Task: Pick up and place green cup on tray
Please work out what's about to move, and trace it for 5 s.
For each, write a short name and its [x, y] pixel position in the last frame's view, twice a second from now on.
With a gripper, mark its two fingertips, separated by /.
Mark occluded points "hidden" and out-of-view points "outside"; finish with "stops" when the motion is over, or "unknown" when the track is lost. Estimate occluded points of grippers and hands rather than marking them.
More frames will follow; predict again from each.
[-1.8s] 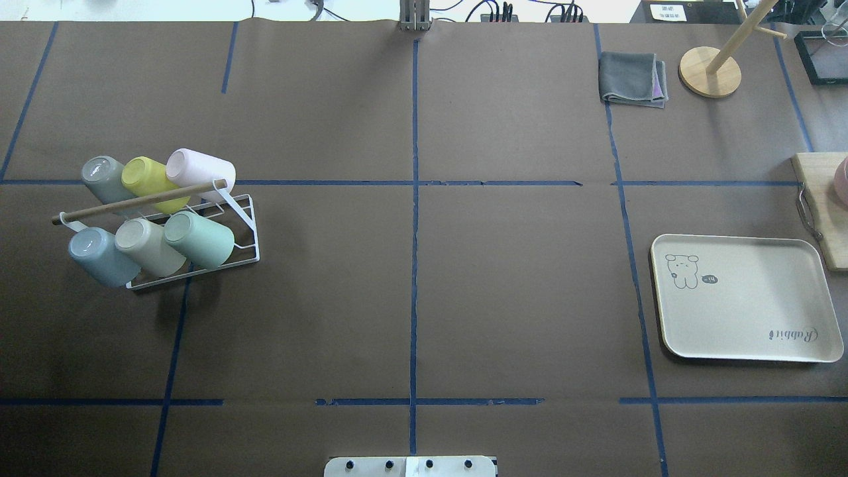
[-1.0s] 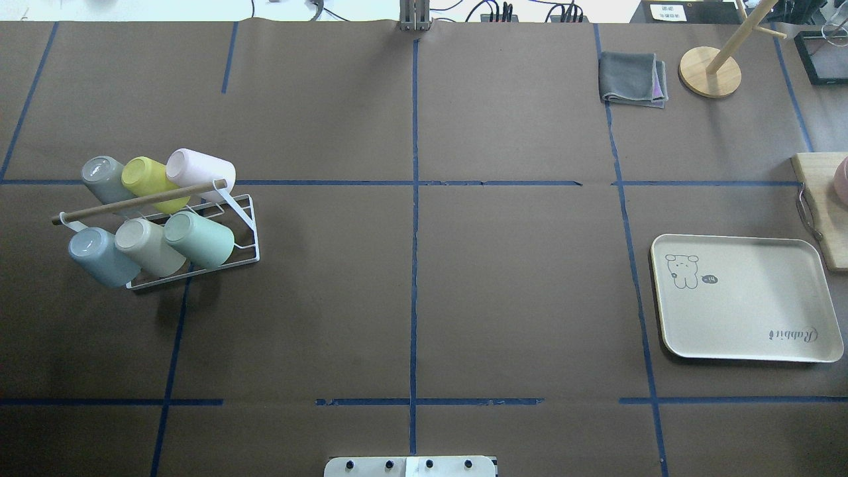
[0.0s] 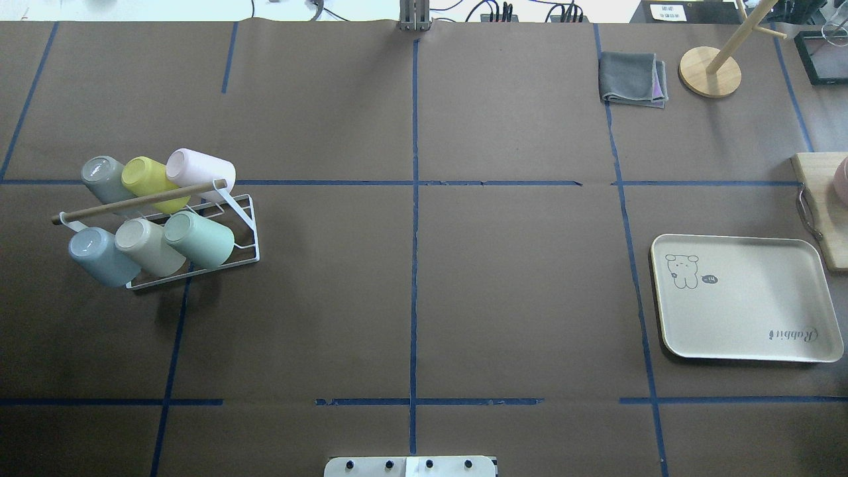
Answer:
cream rectangular tray: [746, 298] [746, 298] [746, 298] [746, 298] [746, 298] [745, 298] [739, 297] [728, 293] [651, 272] [572, 250] [480, 251]
robot's right gripper: outside [830, 257]/outside [819, 286]/outside [805, 293]/[842, 296] [808, 296]/[843, 299] [815, 300]/[833, 301] [828, 306]/[830, 306] [815, 294]/[817, 294] [762, 260]/[764, 260] [656, 246]/[658, 246] [564, 250]/[566, 251]

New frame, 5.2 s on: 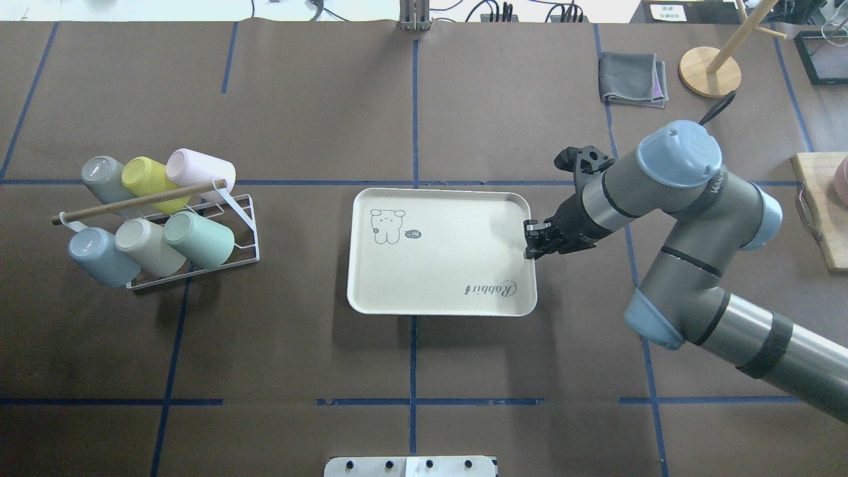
cream rectangular tray: [441, 252] [419, 267] [415, 273] [413, 277] stops
robot's left gripper: outside outside outside outside outside outside outside/[15, 170] [77, 115]/[109, 163] [153, 133]/[182, 188] [197, 161]/[209, 223] [218, 183]/[196, 238]
robot's right gripper: [533, 256]/[535, 256] [505, 271]/[507, 271] [504, 277]/[506, 277] [502, 280]/[510, 281] [508, 255]/[551, 260] [596, 221]/[646, 229] [679, 224]/[730, 225] [709, 218]/[761, 219] [718, 215]/[770, 217] [735, 211]/[788, 213] [774, 209]/[828, 209]

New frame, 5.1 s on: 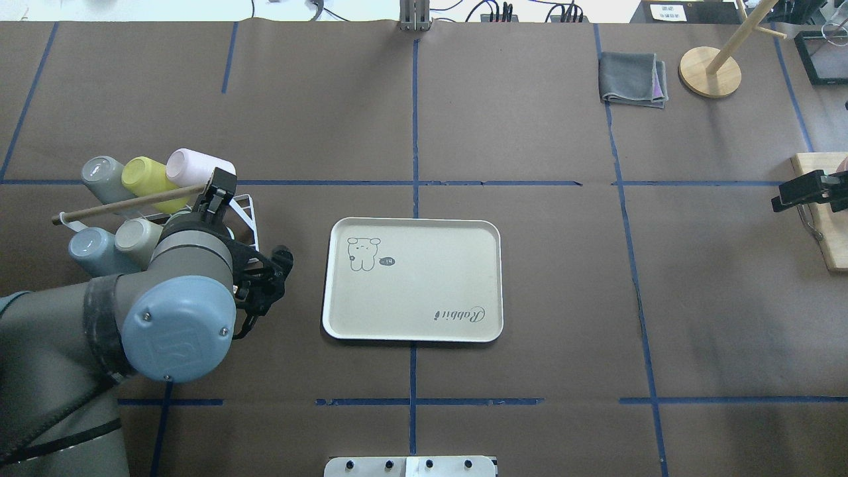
robot's left gripper: [217, 186]/[190, 239] [222, 220]/[176, 260] [229, 231]/[182, 265] [230, 233]/[181, 264] [232, 231]/[185, 262] [231, 233]/[184, 263] [234, 226]/[187, 255] [231, 215]/[185, 245] [229, 217]/[183, 247] [226, 216]/[181, 245] [222, 216]/[182, 242]
robot's right gripper: [777, 209]/[832, 209] [799, 212]/outside [810, 216]/outside [810, 218]/outside [810, 220]/outside stops

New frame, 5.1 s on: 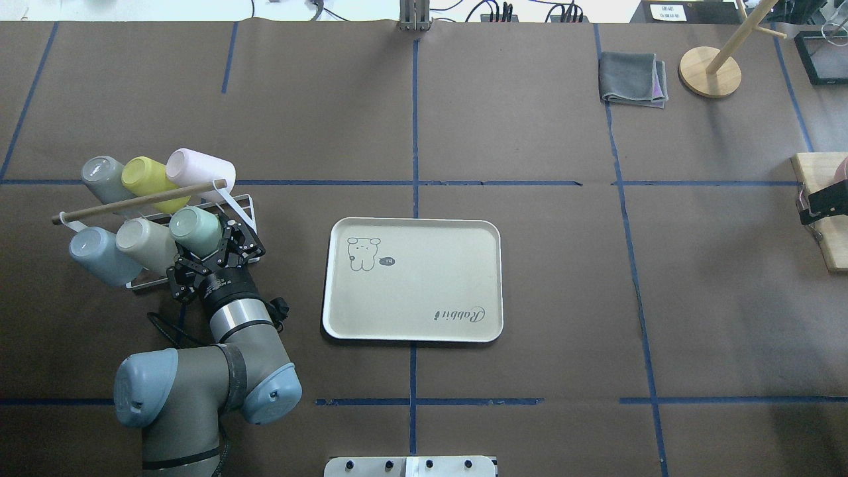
mint green cup: [200, 235] [191, 226] [163, 216] [163, 205] [225, 214] [291, 216] [337, 216] [366, 222] [386, 223] [402, 227] [412, 234]
robot's left gripper: [221, 216]/[182, 241] [214, 211]/[181, 232] [187, 200]/[153, 224] [188, 187]/[156, 215] [238, 190]/[225, 228] [290, 191]/[300, 233] [325, 198]/[351, 234] [354, 213]/[387, 239] [371, 215]/[404, 237] [389, 221]/[422, 240] [397, 226]/[429, 244]
robot's right gripper: [806, 223]/outside [806, 222]/outside [805, 221]/outside [803, 220]/outside [802, 217]/outside [802, 214]/outside [802, 214]/outside [802, 214]/outside [803, 213]/outside [832, 195]/outside [841, 190]/outside

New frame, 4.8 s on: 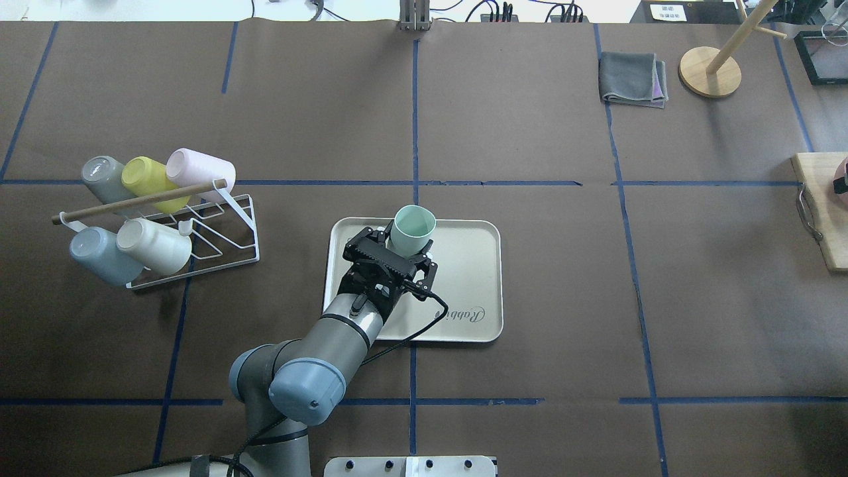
mint green cup: [412, 231] [412, 239] [413, 249] [414, 260] stops
robot's left gripper: [396, 225]/[427, 243] [397, 230]/[434, 250] [397, 240]/[432, 260] [398, 252]/[433, 272] [397, 256]/[436, 279] [397, 249]/[442, 276] [403, 222]/[452, 255] [372, 165]/[425, 196] [327, 109]/[382, 138] [252, 89]/[306, 114] [120, 90]/[174, 108]

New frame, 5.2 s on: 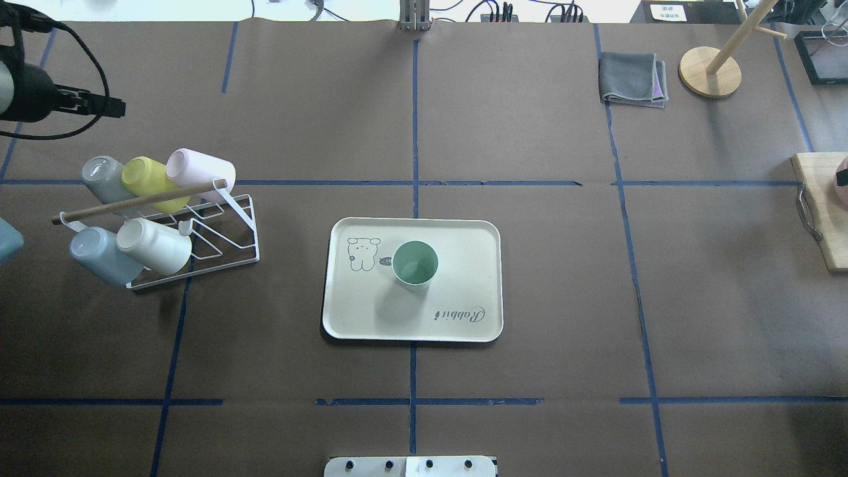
robot's left gripper: [67, 100]/[121, 110] outside/[9, 128] outside outside outside outside outside outside outside stops
robot's right gripper: [843, 184]/outside outside outside outside outside outside outside outside outside outside outside

